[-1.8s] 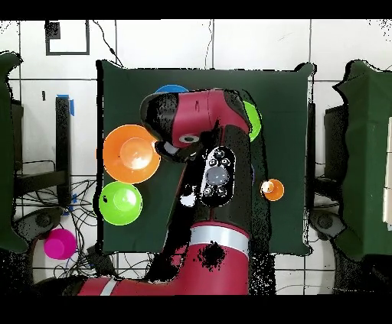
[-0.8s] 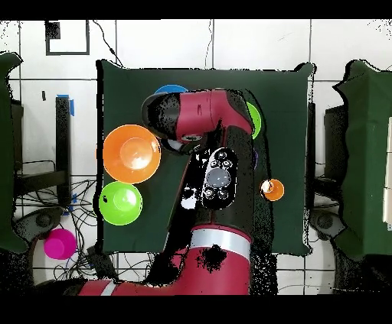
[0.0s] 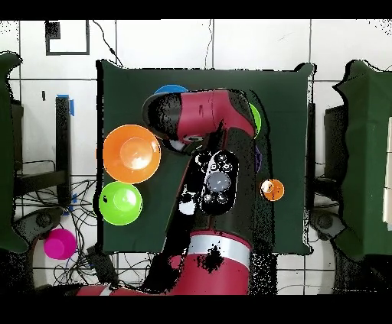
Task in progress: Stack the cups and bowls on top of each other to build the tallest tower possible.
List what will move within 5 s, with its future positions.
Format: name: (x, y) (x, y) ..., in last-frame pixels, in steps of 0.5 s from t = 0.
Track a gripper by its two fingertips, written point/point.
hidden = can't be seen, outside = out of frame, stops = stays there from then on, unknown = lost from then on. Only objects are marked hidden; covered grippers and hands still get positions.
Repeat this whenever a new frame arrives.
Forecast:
purple bowl: (231, 162) (226, 163) (222, 165) (219, 167) (220, 169) (222, 171) (222, 171) (222, 169) stops
gripper: (212, 147)/(212, 147) (209, 147)/(209, 147) (203, 149)/(203, 149) (201, 155)/(201, 155) (203, 157)/(203, 157) (204, 158)/(204, 158) (205, 159)/(205, 159) (206, 154)/(206, 154) stops

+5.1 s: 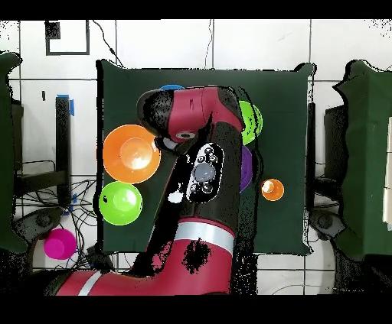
purple bowl: (222, 168) (222, 168) (220, 168) (217, 168) (214, 171) (214, 175) (217, 177) (223, 180) stops
gripper: (207, 154)/(207, 154) (206, 154)/(206, 154) (203, 153)/(203, 153) (201, 154)/(201, 154) (199, 158)/(199, 158) (196, 163)/(196, 163) (198, 165)/(198, 165) (205, 166)/(205, 166) (206, 169)/(206, 169) stops

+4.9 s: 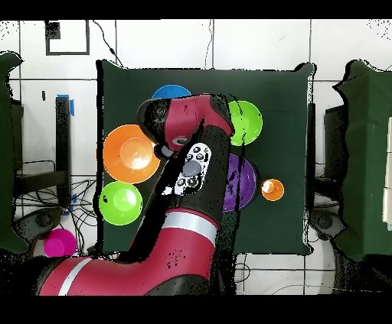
purple bowl: (226, 182) (226, 177) (226, 172) (226, 171) stops
gripper: (206, 170)/(206, 170) (206, 166)/(206, 166) (206, 158)/(206, 158) (205, 157)/(205, 157) stops

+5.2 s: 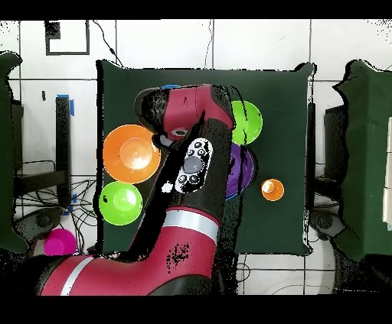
purple bowl: (224, 169) (225, 169) (225, 169) (223, 171) (219, 173) (219, 174) (219, 176) (220, 179) stops
gripper: (204, 154)/(204, 154) (206, 154)/(206, 154) (206, 156)/(206, 156) (204, 158)/(204, 158) (201, 161)/(201, 161) (200, 162)/(200, 162) (200, 164)/(200, 164) (201, 167)/(201, 167) stops

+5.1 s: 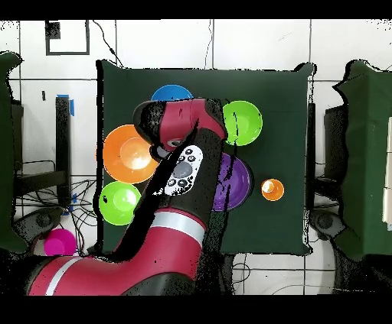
purple bowl: (220, 182) (222, 182) (223, 181) (224, 178) (224, 178) (224, 178) (226, 178) (227, 178) (228, 178) (227, 178) (225, 176)
gripper: (201, 169)/(201, 169) (204, 169)/(204, 169) (205, 167)/(205, 167) (205, 165)/(205, 165) (205, 165)/(205, 165) (205, 165)/(205, 165) (207, 165)/(207, 165) (210, 165)/(210, 165) (210, 165)/(210, 165) (209, 165)/(209, 165) (207, 161)/(207, 161)

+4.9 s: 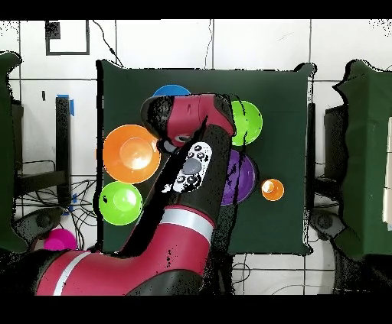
gripper: (207, 162)/(207, 162) (207, 158)/(207, 158) (208, 155)/(208, 155) (207, 154)/(207, 154) (207, 155)/(207, 155) (207, 156)/(207, 156) (207, 159)/(207, 159) stops

